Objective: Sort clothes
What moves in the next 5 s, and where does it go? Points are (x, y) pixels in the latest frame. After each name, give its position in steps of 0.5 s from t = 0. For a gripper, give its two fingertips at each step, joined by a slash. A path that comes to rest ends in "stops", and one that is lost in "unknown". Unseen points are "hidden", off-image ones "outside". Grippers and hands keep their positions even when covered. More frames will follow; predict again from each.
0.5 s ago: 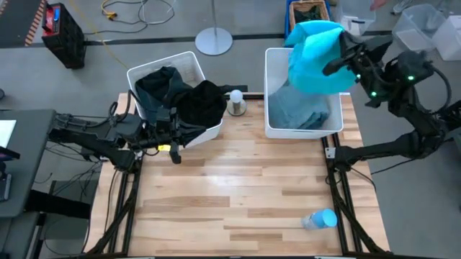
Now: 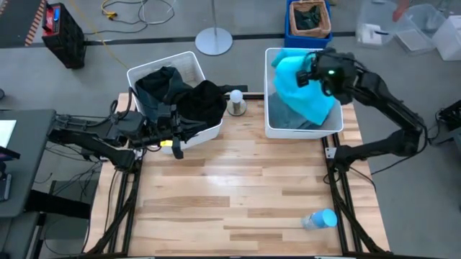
turquoise cloth: (303, 86) (300, 91) (298, 95) (296, 98) stops
clear plastic bin: (376, 22) (381, 22) (386, 22) stops
robot's left gripper: (205, 122)/(205, 122) (205, 123)/(205, 123) (188, 118)/(188, 118) (181, 135)/(181, 135) (174, 160)/(174, 160) (165, 165)/(165, 165) (174, 171)/(174, 171) (180, 177)/(180, 177) (183, 170)/(183, 170) stops
robot's right gripper: (311, 58)/(313, 58) (308, 71)/(321, 68) (285, 92)/(291, 84) (274, 134)/(274, 134) (297, 155)/(297, 155) (300, 165)/(300, 165) (296, 174)/(296, 174) (298, 189)/(298, 189) (296, 190)/(296, 190) stops

